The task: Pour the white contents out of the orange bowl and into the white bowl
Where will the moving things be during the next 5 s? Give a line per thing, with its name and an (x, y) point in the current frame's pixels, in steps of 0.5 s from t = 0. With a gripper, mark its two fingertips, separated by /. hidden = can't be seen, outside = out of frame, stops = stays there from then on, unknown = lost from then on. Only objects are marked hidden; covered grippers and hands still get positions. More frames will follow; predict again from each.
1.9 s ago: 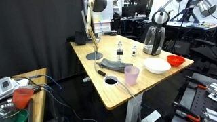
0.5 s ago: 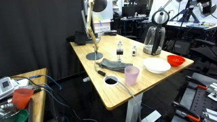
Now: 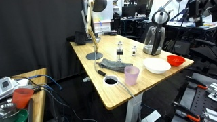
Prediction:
black robot gripper: (199, 26)/(216, 23) (190, 32)/(211, 28) (184, 35)/(206, 35) (177, 40)/(197, 43) (171, 45)/(190, 49) (170, 47)/(189, 53) (170, 49)/(189, 55) (170, 52)/(189, 57) (171, 54)/(189, 59) (172, 56)/(190, 61) (174, 58)/(192, 62)

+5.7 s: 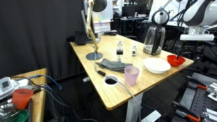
orange bowl: (176, 60) (176, 60) (175, 59) (172, 57) (169, 51) (166, 46) (164, 43) (164, 44) (164, 43) (164, 44) (164, 49)
black robot gripper: (177, 60)/(195, 64) (180, 61)/(188, 63) (181, 59)/(184, 62) (179, 56)/(182, 59) (176, 50)/(178, 52) (172, 45)/(174, 47) (170, 41)/(172, 43) (170, 42)/(172, 43) (170, 41)/(172, 42) (169, 41)/(171, 41) (167, 44)/(169, 44)

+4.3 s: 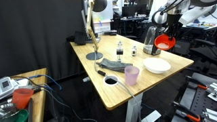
orange bowl: (165, 42) (163, 47) (164, 51) (164, 50) (163, 49) (162, 49) (162, 48) (163, 47) (160, 49) (158, 49) (158, 52)
white granular contents: (163, 46) (162, 51) (163, 55) (162, 54) (161, 53) (161, 53) (161, 53) (161, 51) (158, 53) (157, 53) (157, 57)
black robot gripper: (170, 39)/(172, 40) (168, 43)/(169, 44) (166, 46)/(168, 46) (164, 46)/(166, 45) (163, 46)/(165, 45) (162, 46)/(164, 45) (162, 46)/(164, 45) (162, 45)/(164, 44) (160, 47)/(162, 46) (158, 47)/(160, 46) (158, 50)/(160, 49)

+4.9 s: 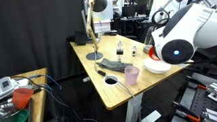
white granular contents: (157, 57) hidden hidden hidden hidden hidden (158, 66) (158, 67) (158, 67) (157, 66) (156, 64)

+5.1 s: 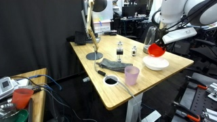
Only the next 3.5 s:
orange bowl: (157, 50) (158, 48) (159, 47) (162, 47) (168, 51) (175, 56) (177, 59) (176, 59)
black robot gripper: (160, 46)/(162, 46) (163, 46)/(165, 46) (165, 46)/(167, 46) (168, 46)/(170, 47) (175, 49)/(178, 51) (183, 54)/(185, 56) (184, 57)/(187, 59) (184, 57)/(187, 59)

